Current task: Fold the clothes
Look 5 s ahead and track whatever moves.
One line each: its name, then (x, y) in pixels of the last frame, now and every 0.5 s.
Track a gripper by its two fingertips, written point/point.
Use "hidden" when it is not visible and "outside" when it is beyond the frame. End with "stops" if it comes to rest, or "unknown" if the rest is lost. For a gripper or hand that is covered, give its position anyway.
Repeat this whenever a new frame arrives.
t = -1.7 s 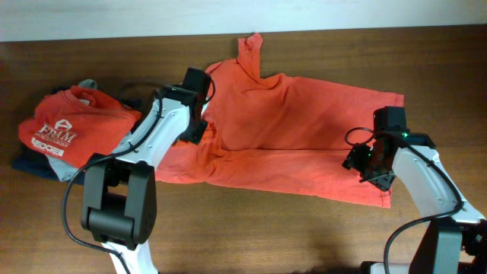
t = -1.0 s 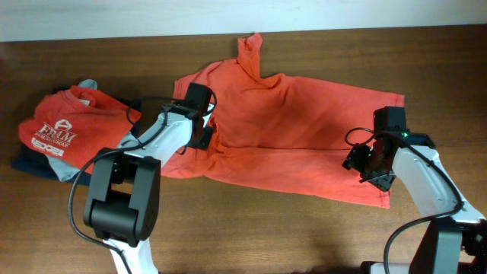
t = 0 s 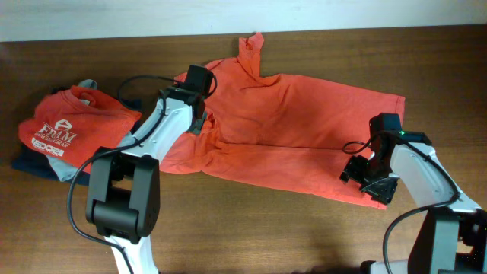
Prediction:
robot's left gripper: (178, 121)/(181, 123) (183, 151)/(187, 152) (159, 163)/(173, 165) (168, 163)/(168, 163) (163, 164)/(163, 164) (149, 140)/(170, 142) (201, 54)/(227, 58) (252, 64)/(273, 67) (262, 59)/(262, 60) (250, 69)/(260, 69) (246, 74)/(258, 73)
robot's right gripper: (346, 182)/(372, 198) (347, 187)/(373, 203) (355, 198)/(368, 211) (363, 203)/(364, 204) (381, 207)/(383, 211) (393, 182)/(404, 196) (391, 126)/(404, 140) (379, 129)/(394, 142) (383, 133)/(399, 146) stops

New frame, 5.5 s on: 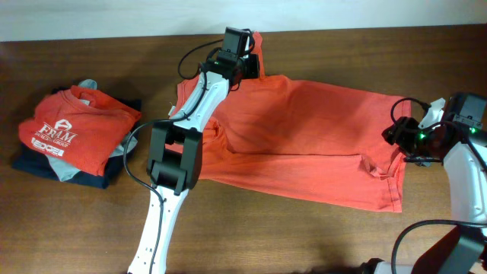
coral red T-shirt: (286, 137) (286, 137) (286, 138) (287, 141) (287, 145) (288, 146) stops
robot's left gripper: (250, 64)/(256, 64) (253, 64)/(253, 64) (247, 71)/(247, 71) (236, 97)/(236, 97) (232, 56)/(248, 63) (244, 84)/(255, 93) (237, 82)/(237, 82) (212, 98)/(212, 98) (203, 98)/(216, 109) (208, 108)/(224, 119) (216, 124)/(216, 124)

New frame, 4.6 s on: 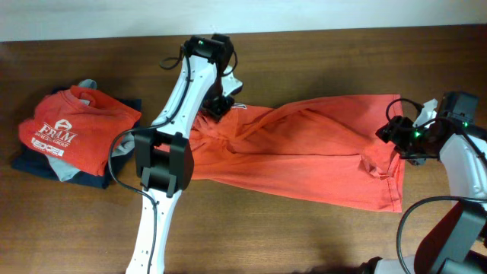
coral red T-shirt: (290, 149) (290, 149) (290, 149) (290, 149) (290, 149) (290, 149) (290, 149) (293, 148) (286, 151) (276, 155) (275, 155)
robot's left gripper: (213, 118)/(219, 122) (215, 124)/(215, 124) (209, 139)/(217, 144) (209, 125)/(219, 130) (210, 123)/(220, 128) (210, 123)/(220, 128) (210, 123)/(220, 128) (202, 122)/(212, 128) (199, 123)/(210, 129) (184, 133)/(195, 138) (163, 125)/(174, 126)
robot's right gripper: (377, 133)/(394, 147) (375, 133)/(392, 148) (381, 111)/(401, 126) (383, 102)/(402, 115) (391, 92)/(409, 102) (392, 100)/(402, 105) (394, 107)/(394, 107) (410, 95)/(410, 95) (417, 123)/(417, 123) (422, 156)/(422, 156) (425, 160)/(429, 162)

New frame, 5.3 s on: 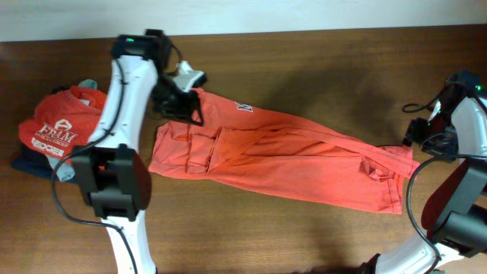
robot's left gripper: (195, 123)/(205, 124) (218, 139)/(230, 146) (216, 131)/(227, 138) (218, 138)/(230, 144) (221, 137)/(229, 142) (217, 121)/(217, 121) (205, 110)/(205, 110) (205, 110)/(205, 110) (205, 110)/(205, 110) (202, 110)/(202, 110) (200, 108)/(200, 108)
robot's right gripper: (407, 148)/(434, 159) (394, 139)/(420, 152) (394, 138)/(420, 151) (394, 137)/(420, 150) (395, 137)/(419, 150) (395, 137)/(419, 149) (407, 145)/(428, 158) (388, 161)/(406, 176) (389, 164)/(403, 176) (396, 173)/(396, 173) (397, 160)/(413, 173)

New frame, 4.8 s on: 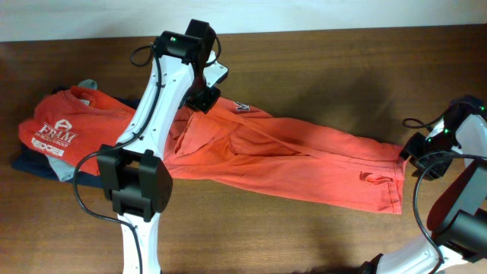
robot's left gripper: (200, 109)/(200, 109) (201, 108)/(201, 108) (201, 108)/(201, 108) (201, 108)/(201, 108) (201, 108)/(201, 108) (196, 110)/(196, 110) (182, 116)/(188, 120) (182, 113)/(194, 120) (192, 135)/(204, 142) (197, 146)/(197, 146) (191, 127)/(191, 127)
robot's right gripper: (397, 162)/(412, 174) (391, 165)/(402, 175) (388, 164)/(402, 177) (389, 167)/(397, 176) (402, 163)/(407, 167) (406, 172)/(406, 172) (408, 176)/(410, 177) (397, 165)/(417, 178) (382, 137)/(396, 149) stops

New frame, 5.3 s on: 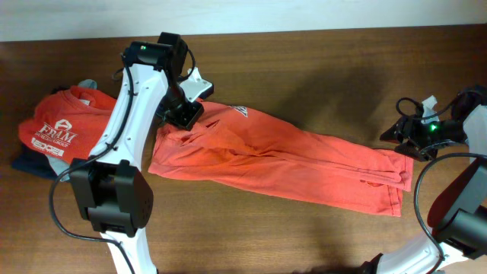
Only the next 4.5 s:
robot's left gripper: (191, 129)/(191, 129) (176, 110)/(196, 120) (192, 121)/(202, 125) (217, 132)/(217, 132) (215, 156)/(215, 156) (198, 142)/(199, 143) (161, 117)/(165, 118) (182, 99)/(191, 102) (194, 126)/(204, 129) (187, 126)/(198, 129)
robot's right gripper: (381, 138)/(394, 149) (381, 138)/(396, 150) (378, 138)/(398, 154) (378, 138)/(398, 154) (379, 138)/(398, 154) (393, 152)/(420, 171) (397, 167)/(420, 187) (387, 165)/(406, 184) (378, 171)/(402, 187) (386, 181)/(415, 194)

